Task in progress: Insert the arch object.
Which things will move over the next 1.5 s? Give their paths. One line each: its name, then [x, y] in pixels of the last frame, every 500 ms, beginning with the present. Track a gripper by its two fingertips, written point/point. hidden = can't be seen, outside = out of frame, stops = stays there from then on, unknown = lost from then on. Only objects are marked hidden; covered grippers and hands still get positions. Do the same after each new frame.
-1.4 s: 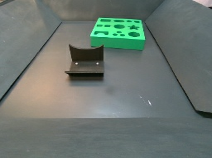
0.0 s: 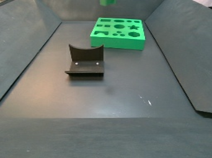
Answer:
green arch piece: [108, 2] [104, 6] [102, 15] [101, 21]
robot gripper: outside [100, 3]/[95, 1] [97, 15]/[93, 12] [95, 21]/[93, 18]

